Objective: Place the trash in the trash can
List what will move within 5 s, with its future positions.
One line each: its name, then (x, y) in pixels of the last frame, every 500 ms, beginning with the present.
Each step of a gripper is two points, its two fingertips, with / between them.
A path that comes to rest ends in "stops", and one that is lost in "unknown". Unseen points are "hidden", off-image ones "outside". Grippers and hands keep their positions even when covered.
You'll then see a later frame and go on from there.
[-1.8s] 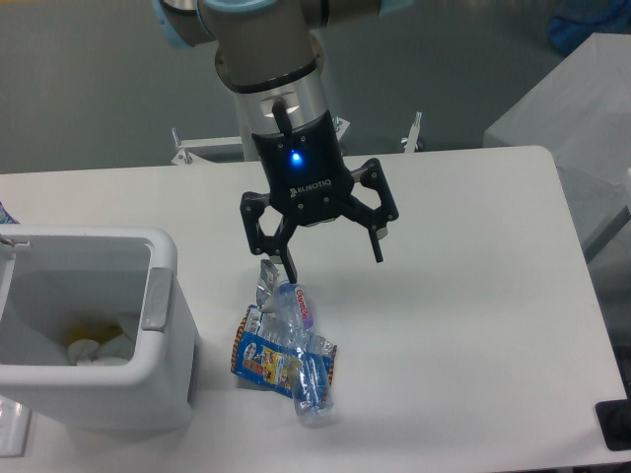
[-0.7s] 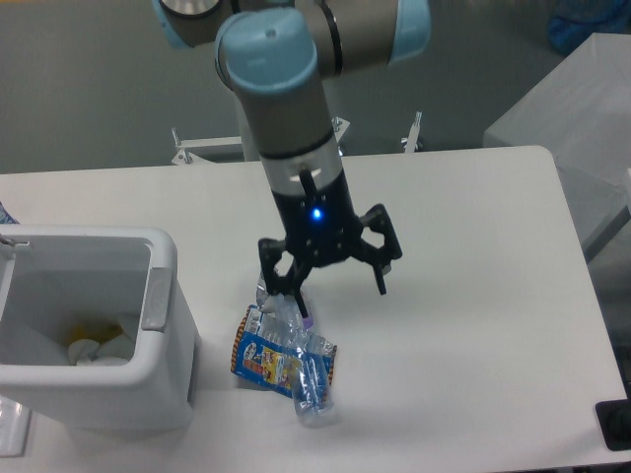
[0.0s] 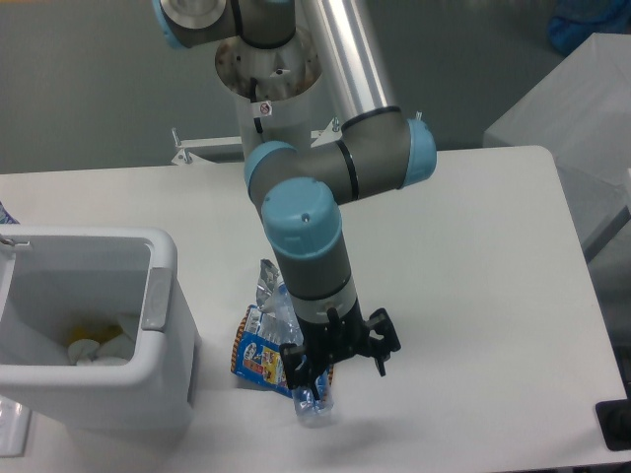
clear plastic bottle: (304, 352) (304, 352) (304, 352) (304, 352) (304, 352) (305, 351) (307, 349) (311, 344) (319, 333) (327, 322) (273, 316)
gripper: (379, 375)/(319, 397) (372, 379)/(315, 400) (345, 384)/(289, 395) (337, 385)/(283, 392) (335, 389)/(282, 395) (330, 391)/(287, 395) (328, 394)/(295, 397) (345, 394)/(312, 398) (387, 411)/(344, 416) (375, 404)/(320, 402) (300, 336)/(236, 328)

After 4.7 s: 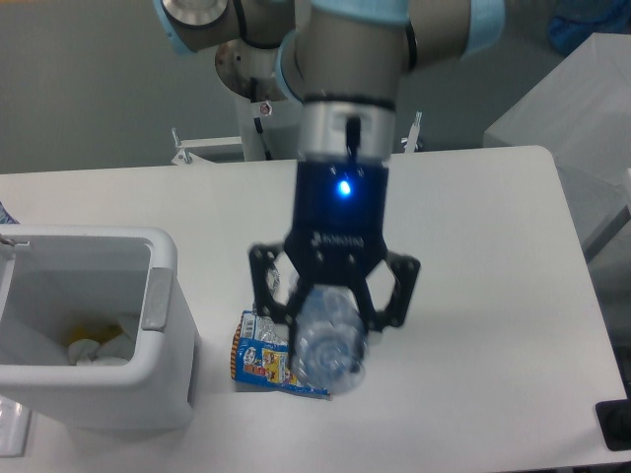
clear plastic bottle: (330, 317) (228, 314) (125, 312) (50, 310) (67, 313) stops
gripper: (351, 369)/(290, 364) (225, 330)/(160, 319) (75, 362)/(12, 344) (37, 364)/outside (136, 342)/(43, 319) (278, 333)/(195, 326) (348, 302)/(272, 300) (336, 277)/(269, 269) (332, 278)/(276, 268) (309, 299)/(260, 285) (292, 301)/(248, 285)

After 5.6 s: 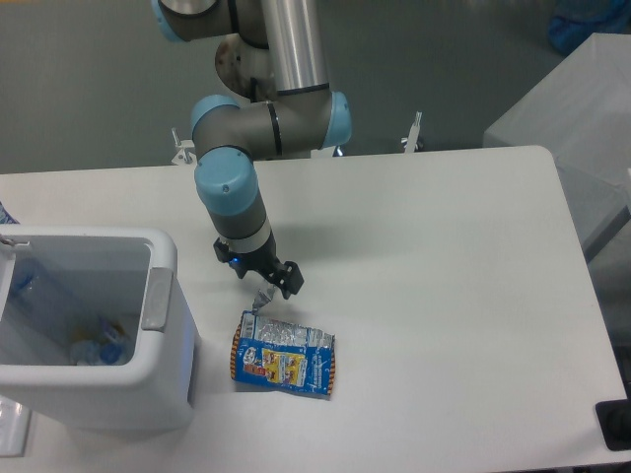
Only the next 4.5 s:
blue snack wrapper: (282, 353) (282, 353) (289, 362) (296, 371) (298, 386) (277, 377) (244, 329) (158, 285) (113, 298) (69, 310)
gripper: (287, 294)/(246, 276) (276, 293)/(259, 286) (271, 295)/(266, 292) (298, 308)/(294, 307) (300, 347)/(294, 347) (314, 338)/(308, 339) (291, 237)/(283, 237) (140, 169)/(128, 166) (56, 195)/(44, 193) (78, 226)/(57, 222)

